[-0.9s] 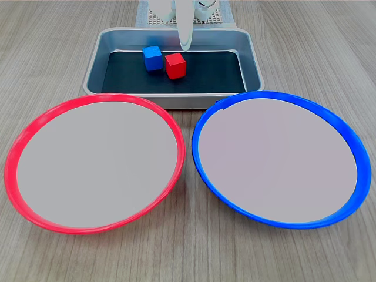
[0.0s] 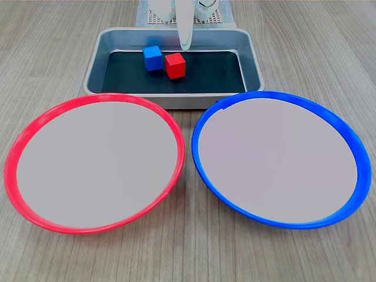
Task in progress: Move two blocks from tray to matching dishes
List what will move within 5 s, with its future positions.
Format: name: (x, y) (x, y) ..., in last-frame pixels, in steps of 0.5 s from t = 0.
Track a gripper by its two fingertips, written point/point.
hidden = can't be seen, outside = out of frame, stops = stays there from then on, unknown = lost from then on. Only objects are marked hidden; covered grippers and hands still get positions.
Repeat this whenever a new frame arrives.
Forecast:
blue cube: (153, 59) (153, 59) (153, 59) (152, 57) (153, 39) (247, 102) (285, 167) (288, 179) stops
red cube: (175, 66) (175, 66) (175, 66) (175, 66) (175, 66) (175, 66) (175, 66) (175, 66) (175, 66) (172, 50) (119, 132)
white robot gripper: (186, 50)/(185, 45) (161, 34)/(160, 28) (141, 32)/(146, 35) (137, 45)/(150, 60) (150, 34)/(158, 47) (234, 94)/(258, 110) (205, 64)/(214, 66) (175, 47)/(192, 59) (167, 54)/(185, 70) (167, 43)/(174, 56) (107, 58)/(97, 62)

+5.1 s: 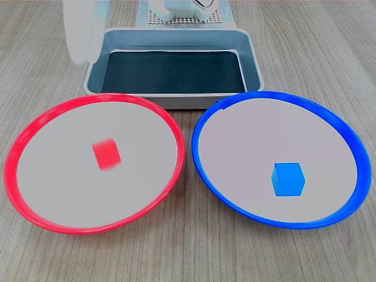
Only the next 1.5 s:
red cube: (106, 154) (93, 185) stops
white robot gripper: (92, 62)/(79, 64) outside (180, 46)/(180, 40) (182, 51)/(181, 45)

